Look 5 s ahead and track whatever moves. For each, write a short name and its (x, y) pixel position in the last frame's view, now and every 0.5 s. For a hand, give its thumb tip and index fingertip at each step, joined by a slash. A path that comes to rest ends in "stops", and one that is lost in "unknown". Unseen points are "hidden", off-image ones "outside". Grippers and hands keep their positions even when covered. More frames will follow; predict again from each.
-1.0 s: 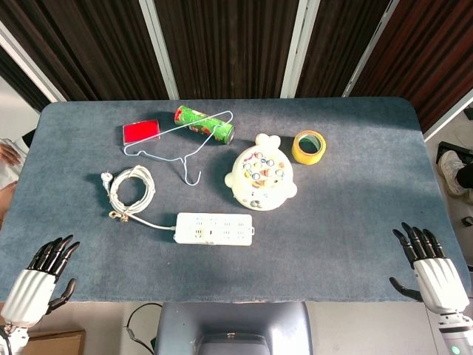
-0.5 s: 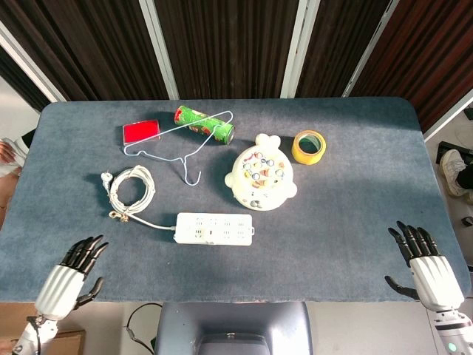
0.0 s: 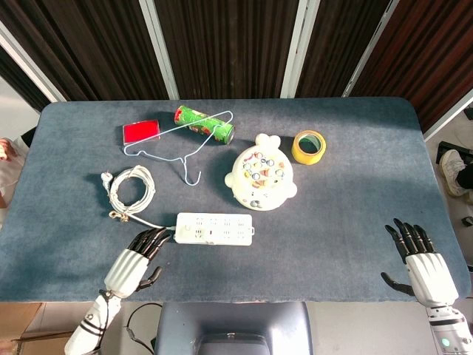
white USB charger plug: (211, 233) (211, 233) (211, 233) (211, 233) hidden hidden hidden hidden (205, 233) (146, 228) (131, 231)
left robot hand: (160, 267)/(171, 235) (195, 255)/(205, 224) (211, 246)/(225, 219) (214, 245)/(225, 217) (218, 247)/(226, 227) (219, 248)/(227, 230) (219, 250)/(228, 232) (220, 248)/(228, 228) (205, 241)/(213, 220) (150, 235)/(154, 213) (133, 243)/(136, 216)
right robot hand: (381, 273)/(385, 226) (383, 272)/(387, 224) (386, 272)/(392, 223) (386, 272)/(392, 223) (365, 269)/(363, 225) (302, 257)/(285, 229) (265, 265)/(244, 243) (264, 262)/(242, 242) (276, 255)/(256, 232) (306, 241)/(291, 212) (315, 242)/(300, 212)

